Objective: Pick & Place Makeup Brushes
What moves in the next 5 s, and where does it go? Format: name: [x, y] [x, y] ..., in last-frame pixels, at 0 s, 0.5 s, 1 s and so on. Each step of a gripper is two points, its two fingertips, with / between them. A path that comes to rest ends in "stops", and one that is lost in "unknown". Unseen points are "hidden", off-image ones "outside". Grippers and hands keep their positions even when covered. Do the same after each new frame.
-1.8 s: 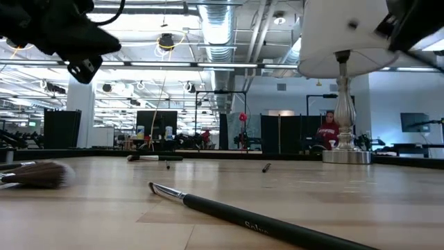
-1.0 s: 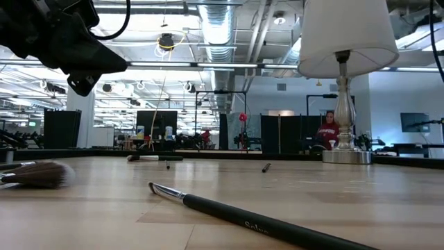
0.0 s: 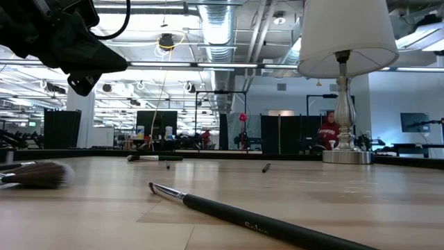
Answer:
thin black makeup brush: [266, 167] [266, 167] [266, 167] [266, 167] [266, 167] [266, 167] [266, 167] [266, 167] [266, 167] [266, 167] [277, 167]
robot's left gripper: [126, 66]/[126, 64] [126, 66]/[126, 64] [126, 66]/[126, 64] [121, 63]/[120, 60] [124, 67]/[123, 64] [133, 81]/[133, 80] [127, 111]/[127, 110] [142, 113]/[142, 113] [145, 129]/[146, 130] [147, 125]/[148, 125] [145, 128]/[145, 128]
robot's right gripper: outside outside outside outside [276, 61]/[278, 63] [247, 78]/[249, 80] [246, 75]/[248, 77] [252, 84]/[255, 85] [256, 142]/[260, 142] [259, 150]/[268, 150] [262, 168]/[269, 167]

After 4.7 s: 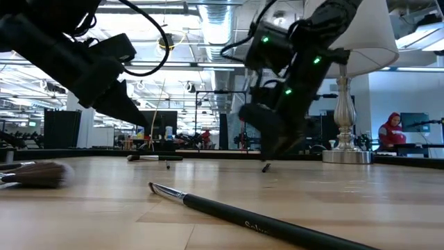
thin black makeup brush: [266, 167] [283, 167] [300, 167] [301, 167] [302, 168] [303, 153] [330, 83] [368, 31] hidden hidden hidden
robot's right gripper: [260, 161]/[268, 160] [263, 168]/[269, 167] [280, 173]/[284, 171] [284, 173]/[288, 170] [283, 173]/[283, 172] [285, 163]/[285, 163] [292, 67]/[292, 67] outside outside outside outside

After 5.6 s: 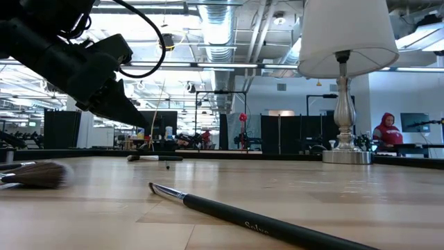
robot's left gripper: [148, 125]/[148, 125] [148, 125]/[149, 125] [148, 124]/[149, 124] [155, 85]/[156, 86] [58, 104]/[46, 95] outside outside outside outside [83, 93]/[79, 91] outside
robot's right gripper: outside outside outside/[349, 2] [291, 27]/[294, 29] [304, 44]/[306, 45] [298, 52]/[301, 52] [290, 68]/[292, 65] [296, 72]/[298, 69] [296, 70]/[298, 67] [287, 65]/[290, 63] outside/[227, 11]

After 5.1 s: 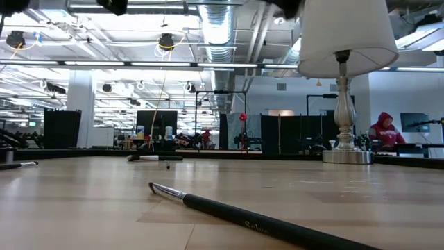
robot's left gripper: outside outside outside outside outside outside outside outside outside [141, 34]/[130, 18] [132, 86]/[122, 75]

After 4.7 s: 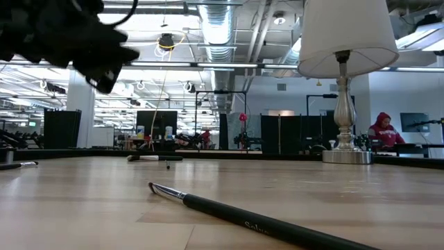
robot's left gripper: [138, 56]/[127, 43] [132, 87]/[122, 75] [128, 99]/[119, 89] [128, 99]/[120, 89] [128, 95]/[120, 85] [121, 72]/[113, 61] [110, 99]/[107, 96] [126, 124]/[126, 124] [153, 146]/[164, 141] [165, 160]/[178, 160] [162, 163]/[168, 164]
robot's right gripper: outside outside outside outside outside outside outside outside [296, 42]/[296, 42] [293, 48]/[293, 48] [290, 57]/[290, 57]

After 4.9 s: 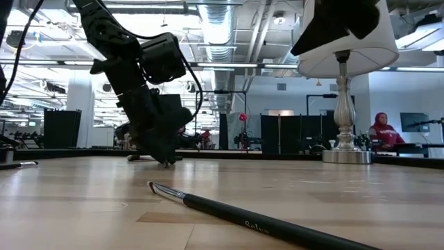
thin black makeup brush: [167, 165] [146, 163] [164, 81] [150, 27] [139, 9] [183, 8] [201, 7] [201, 7] hidden hidden hidden
robot's left gripper: [161, 163]/[169, 164] [165, 164]/[166, 164] [187, 90]/[187, 89] outside outside outside outside outside outside outside outside
robot's right gripper: [291, 55]/[291, 55] [293, 66]/[293, 66] [294, 82]/[294, 82] [239, 28]/[239, 29] outside outside outside outside outside outside outside

